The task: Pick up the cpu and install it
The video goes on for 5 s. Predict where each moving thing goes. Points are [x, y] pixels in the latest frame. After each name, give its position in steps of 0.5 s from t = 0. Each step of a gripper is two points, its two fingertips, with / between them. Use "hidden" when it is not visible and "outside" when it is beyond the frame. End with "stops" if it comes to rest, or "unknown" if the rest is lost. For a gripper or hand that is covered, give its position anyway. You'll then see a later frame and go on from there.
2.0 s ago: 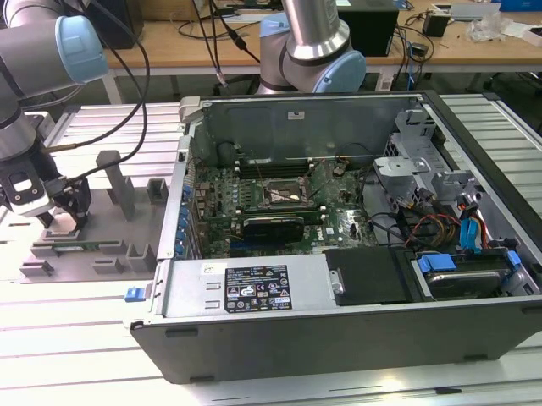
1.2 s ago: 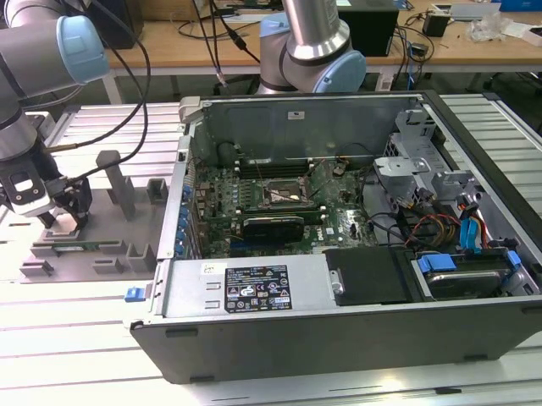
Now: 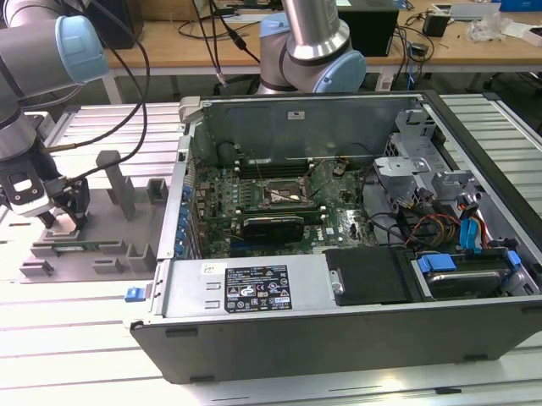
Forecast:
square silver CPU: [64, 225] [64, 225] [63, 224] [61, 221] [59, 217] [55, 213] [52, 209] [48, 203] [43, 195] [37, 188] [32, 179]
gripper: [83, 228]/[57, 229] [83, 228]/[57, 229] [83, 227]/[57, 228] [81, 224]/[55, 225] [79, 221]/[52, 222] [76, 216]/[49, 217] [73, 211]/[45, 213] [69, 206]/[41, 208] [65, 200]/[36, 201] [60, 192]/[30, 193] [55, 184]/[25, 185]

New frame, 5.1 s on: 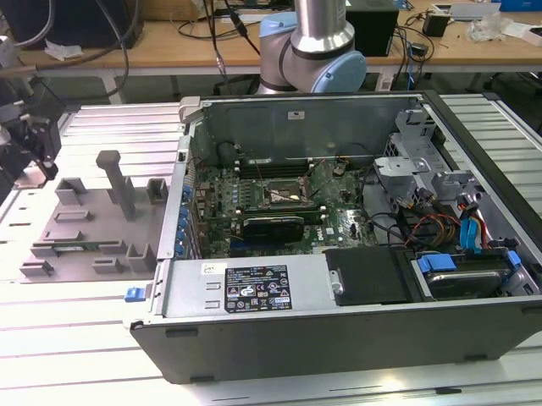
square silver CPU: [31, 178] [24, 167] [17, 156] [10, 145] [3, 133] [1, 122] [0, 113] [3, 113] [12, 113] [28, 113] [49, 112]
gripper: [54, 183]/[24, 184] [47, 172]/[16, 173] [40, 160]/[7, 161] [34, 151]/[1, 152] [27, 140]/outside [19, 128]/outside [16, 123]/outside [25, 123]/outside [36, 122]/[0, 123] [50, 122]/[14, 123] [75, 121]/[39, 122]

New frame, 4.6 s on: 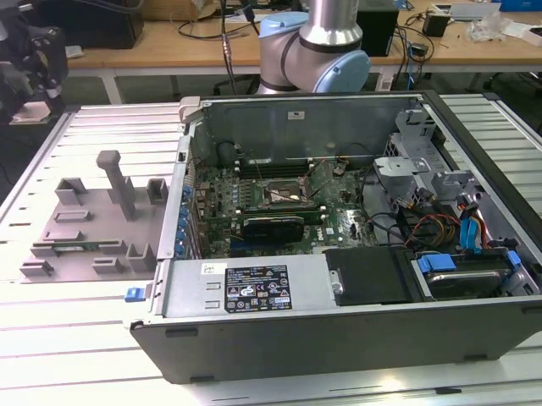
square silver CPU: [31, 113] [53, 112] [74, 111] [92, 110] [107, 110] [124, 109] [140, 109] [156, 108] [171, 107] [186, 107] [204, 106]
gripper: [56, 121]/[20, 122] [79, 120]/[44, 121] [97, 120]/[62, 121] [117, 119]/[83, 120] [131, 118]/[96, 119] [147, 118]/[113, 119] [164, 117]/[129, 118] [180, 116]/[146, 117] [194, 116]/[161, 117] [209, 115]/[176, 116] [227, 114]/[193, 115]

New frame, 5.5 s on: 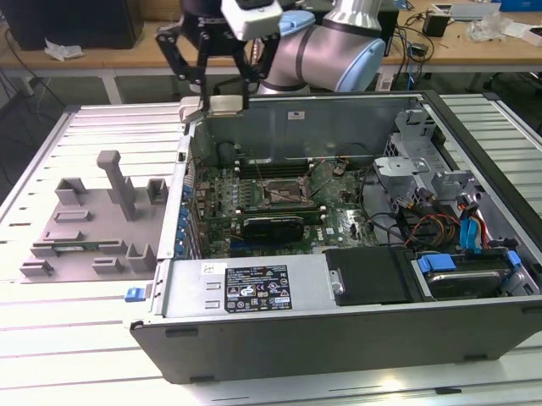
square silver CPU: [225, 105] [238, 105] [250, 105] [263, 105] [272, 108] [278, 113] [283, 119] [285, 126] [286, 133] [286, 140] [286, 145]
gripper: [247, 113]/[214, 114] [265, 113]/[232, 114] [281, 112]/[248, 113] [282, 112]/[249, 113] [287, 115]/[255, 116] [296, 121]/[264, 122] [300, 126]/[268, 127] [301, 134]/[271, 135] [301, 140]/[271, 141] [301, 147]/[272, 148] [301, 152]/[272, 153]

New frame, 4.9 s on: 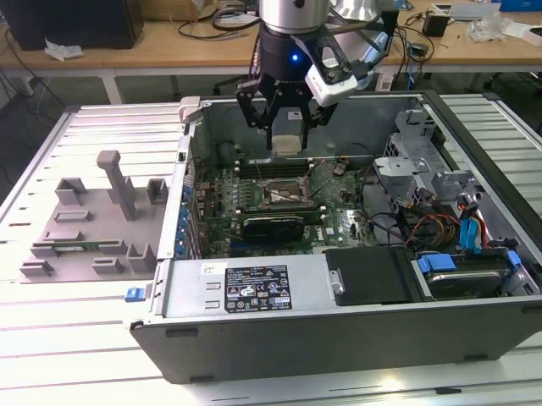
square silver CPU: [286, 145] [286, 148] [285, 151] [285, 155] [285, 158] [284, 161] [284, 164] [283, 168] stops
gripper: [301, 151]/[272, 152] [300, 155]/[272, 156] [300, 157]/[272, 159] [299, 161]/[271, 162] [298, 162]/[271, 163] [297, 165]/[271, 166] [297, 167]/[271, 168] [296, 170]/[270, 171] stops

